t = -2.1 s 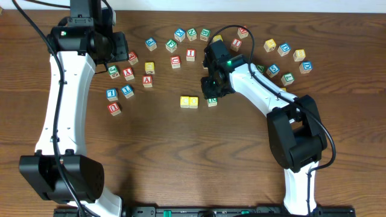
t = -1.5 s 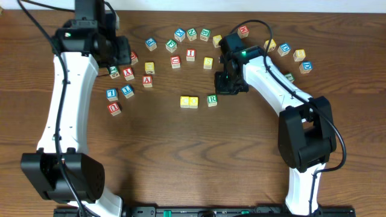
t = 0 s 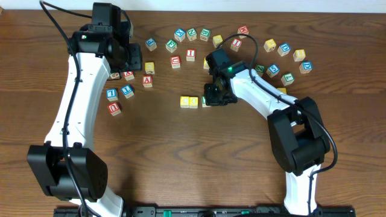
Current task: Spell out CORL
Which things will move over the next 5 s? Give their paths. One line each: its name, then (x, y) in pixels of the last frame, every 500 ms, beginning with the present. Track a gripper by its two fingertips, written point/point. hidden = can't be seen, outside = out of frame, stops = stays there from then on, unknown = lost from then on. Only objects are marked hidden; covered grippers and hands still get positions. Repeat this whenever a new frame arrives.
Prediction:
robot's left gripper: (127, 63)/(139, 62) (127, 63)/(139, 62) (127, 63)/(139, 62) (130, 69)/(142, 67) (154, 84)/(156, 84) (159, 96)/(160, 96) (166, 97)/(167, 97) (173, 100)/(174, 100) (179, 101)/(180, 100) stops
robot's right gripper: (213, 102)/(213, 102) (211, 103)/(211, 103) (209, 102)/(210, 102) (207, 102)/(209, 102) (212, 101)/(217, 101) (211, 101)/(222, 101) (210, 101)/(222, 101) (210, 101)/(223, 101) (210, 101)/(223, 101) (212, 103)/(223, 103) (207, 105)/(217, 104)

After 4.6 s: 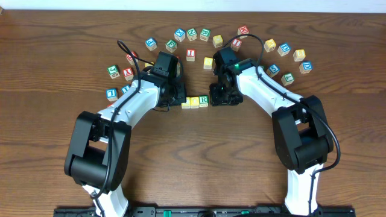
robot's left gripper: (179, 99)/(180, 99) (179, 98)/(180, 98) (179, 99)/(180, 99) (167, 90)/(168, 90) (108, 69)/(115, 66) (105, 85)/(118, 83) (102, 91)/(115, 89) (104, 95)/(115, 93) (106, 95)/(116, 93) (108, 94)/(115, 92) (107, 85)/(115, 83)
robot's right gripper: (213, 103)/(223, 103) (207, 105)/(217, 104) (208, 106)/(217, 105) (214, 91)/(227, 90) (213, 91)/(229, 90) stops

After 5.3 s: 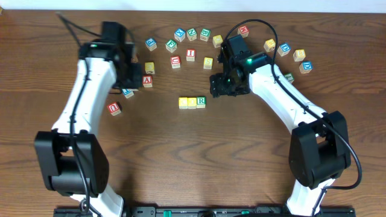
robot's left gripper: (127, 82)/(135, 82) (173, 90)/(180, 93) (214, 96)/(220, 100) (219, 110)/(224, 115) (220, 107)/(227, 114) (200, 80)/(209, 85) (122, 62)/(134, 62) (101, 66)/(112, 63) (102, 71)/(114, 68) stops
robot's right gripper: (212, 91)/(231, 89) (241, 81)/(260, 84) (257, 83)/(276, 86) (256, 85)/(275, 88) (256, 85)/(276, 88) (254, 82)/(274, 85) (218, 97)/(235, 89) (210, 111)/(225, 98) (215, 117)/(226, 107) (219, 114)/(227, 109) (223, 110)/(231, 109)

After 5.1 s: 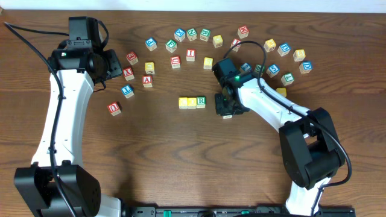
blue L block: (227, 113) (224, 113) (221, 107) (221, 107) (220, 108) hidden hidden hidden hidden hidden hidden
robot's right gripper: (224, 111)/(231, 110) (220, 110)/(226, 111) (221, 96)/(229, 100) (218, 93)/(232, 96) (208, 108)/(221, 99) (214, 111)/(226, 100) (219, 114)/(228, 105) (218, 107)/(224, 103) (220, 105)/(226, 104) (219, 103)/(225, 103) (215, 101)/(222, 101)

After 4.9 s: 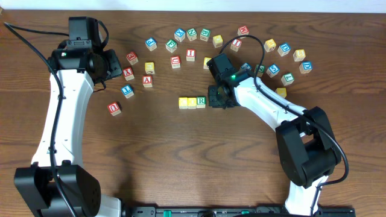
blue L block: hidden (218, 104) (218, 104) (218, 104) (214, 103) (210, 103) stops
robot's left gripper: (102, 71)/(113, 67) (102, 71)/(113, 67) (102, 71)/(113, 67) (102, 71)/(113, 67) (102, 71)/(113, 67) (102, 71)/(113, 67) (102, 71)/(113, 67) (102, 71)/(113, 67) (102, 71)/(113, 67) (102, 71)/(113, 67) (116, 77)/(121, 75)
robot's right gripper: (216, 101)/(222, 101) (212, 100)/(223, 100) (227, 94)/(231, 95) (226, 110)/(227, 110) (221, 105)/(222, 105) (222, 105)/(223, 105) (220, 101)/(221, 101) (220, 101)/(221, 101) (217, 103)/(218, 103) (216, 101)/(217, 101) (223, 101)/(224, 101)

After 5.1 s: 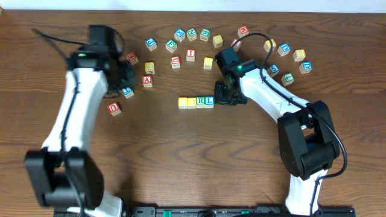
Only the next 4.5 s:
yellow C block: (183, 103) (183, 103) (183, 103) (183, 103) (185, 104) (188, 104) (188, 103) (188, 102) stops
yellow O block: (191, 103) (191, 103) (191, 103) (191, 103) (194, 103) (197, 103) stops
green R block: (200, 102) (200, 102) (200, 102) (200, 102) (203, 102) (205, 102) (206, 102) (206, 102) stops
blue L block: (209, 102) (209, 102) (209, 102) (209, 102) (212, 101) (214, 101) stops
robot's left gripper: (127, 83)/(128, 82) (156, 96)/(157, 96) (164, 105)/(165, 105) (172, 101)/(173, 101) (182, 105)/(182, 105) (182, 105)/(182, 105) (182, 104)/(183, 104) stops

